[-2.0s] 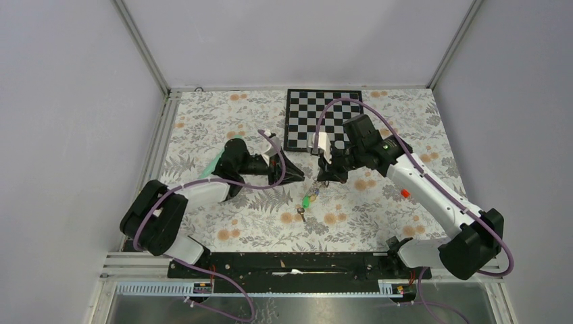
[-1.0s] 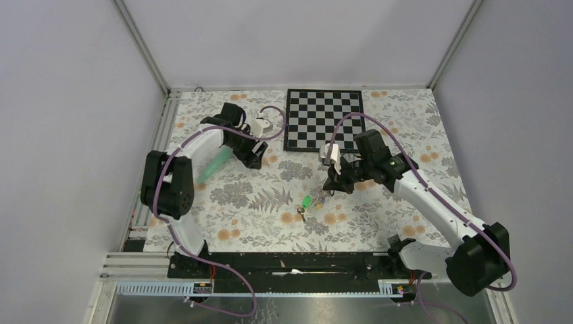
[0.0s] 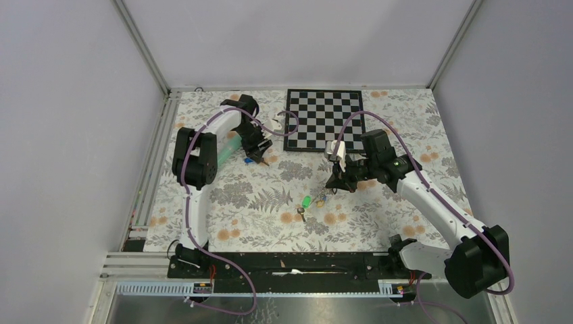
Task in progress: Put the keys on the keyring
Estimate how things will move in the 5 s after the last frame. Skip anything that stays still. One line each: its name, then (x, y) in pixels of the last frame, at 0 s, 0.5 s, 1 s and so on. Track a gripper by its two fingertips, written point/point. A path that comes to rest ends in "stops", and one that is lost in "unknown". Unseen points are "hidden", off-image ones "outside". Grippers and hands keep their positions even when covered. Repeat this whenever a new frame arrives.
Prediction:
metal keyring with tagged keys: (323, 196) (323, 196) (323, 197) (323, 196) (320, 193) (315, 190) (306, 192) stops
blue-tagged key: (254, 161) (254, 161) (254, 161) (254, 162) (259, 158) (266, 153) hidden hidden (300, 177) stops
robot's left gripper: (256, 153)/(259, 162) (258, 156)/(260, 161) (259, 158)/(260, 160) (259, 158)/(259, 158) (260, 161)/(260, 161) (268, 149)/(268, 149) (295, 162)/(295, 162) (303, 171)/(302, 171) (301, 176)/(300, 176) stops
robot's right gripper: (326, 185)/(326, 185) (327, 185)/(327, 185) (327, 185)/(327, 185) (327, 184)/(327, 184) (327, 184)/(327, 184) (319, 182)/(319, 182) (306, 181)/(306, 181) stops

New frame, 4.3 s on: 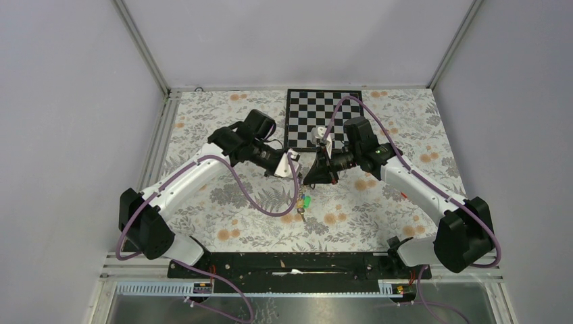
robot's left gripper: (301, 177)/(301, 178) (300, 179)/(300, 180) (300, 180)/(300, 180) (299, 181)/(299, 182) (299, 183)/(299, 183) (300, 184)/(300, 184) (300, 185)/(300, 186) (298, 187)/(298, 187) (298, 187)/(297, 188) (302, 174)/(297, 189) (305, 164)/(302, 177)

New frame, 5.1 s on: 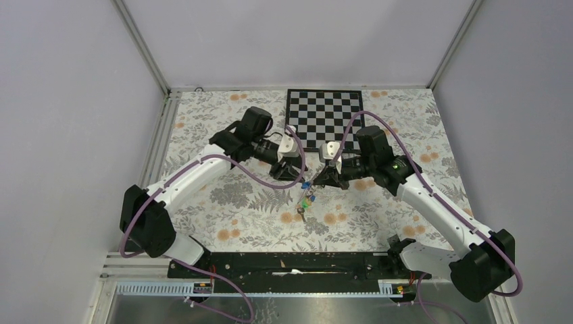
metal keyring with tagged keys: (312, 191) (311, 190) (312, 190) (312, 190) (310, 186) stops
robot's left gripper: (308, 170)/(305, 180) (311, 175)/(310, 181) (310, 178)/(310, 180) (310, 179)/(310, 180) (309, 178)/(309, 178) (306, 176)/(306, 177) (307, 176)/(307, 176) (307, 172)/(307, 172) (306, 169)/(306, 169) (303, 173)/(303, 173) (304, 175)/(304, 175)
robot's right gripper: (313, 182)/(313, 182) (313, 180)/(313, 180) (313, 179)/(313, 179) (314, 179)/(314, 179) (313, 180)/(313, 178) (315, 182)/(315, 174) (312, 176)/(312, 174) (312, 178)/(312, 178) (313, 182)/(313, 182) (315, 176)/(315, 176) (311, 170)/(311, 170)

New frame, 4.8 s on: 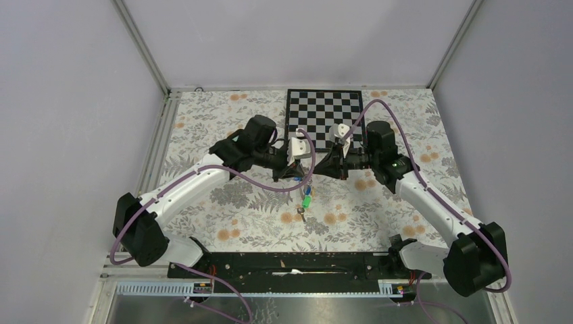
robot's right gripper: (313, 171)/(313, 170) (308, 169)/(308, 168) (307, 170)/(307, 170) (308, 173)/(308, 172) (309, 176)/(309, 175) (309, 178)/(309, 177) (311, 180)/(311, 179) (310, 182)/(310, 180) (311, 170)/(311, 168) (308, 177)/(308, 175) (307, 179)/(307, 178)

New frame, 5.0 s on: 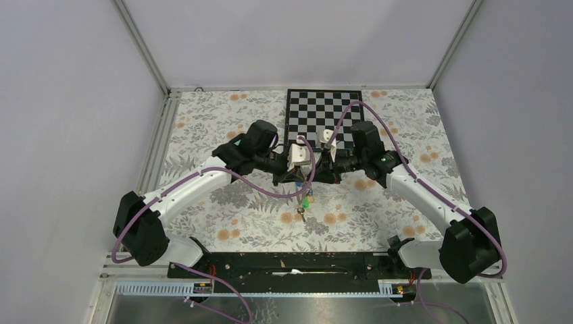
blue-tagged key: (299, 185) (297, 188) (300, 188) (300, 188) (300, 188) (299, 187) (302, 185) (304, 179) (305, 172) (309, 183) (315, 191)

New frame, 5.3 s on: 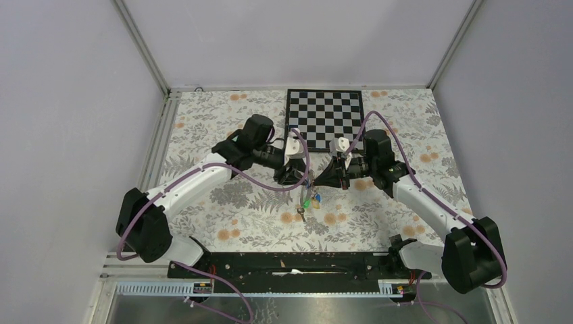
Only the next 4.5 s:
metal keyring with tagged keys: (313, 192) (312, 193) (313, 194) (313, 194) (313, 193) (307, 191) (300, 188) (295, 186) (301, 186) (306, 186)
blue-tagged key: (318, 197) (315, 195) (317, 197) (316, 197) (315, 196) (308, 190) (300, 184) (294, 178) (300, 180) (305, 182)
robot's left gripper: (309, 172)/(308, 183) (312, 177)/(311, 185) (311, 181)/(311, 185) (311, 182)/(310, 186) (312, 184)/(312, 184) (308, 178)/(308, 178) (301, 171)/(301, 172) (294, 173)/(294, 173) (303, 176)/(303, 176) (305, 178)/(305, 178)
robot's right gripper: (313, 182)/(313, 182) (313, 182)/(313, 182) (313, 182)/(313, 182) (313, 182)/(313, 182) (313, 182)/(313, 182) (314, 181)/(314, 177) (315, 182)/(315, 174) (314, 172)/(314, 164) (311, 166)/(312, 162) (310, 171)/(310, 168)

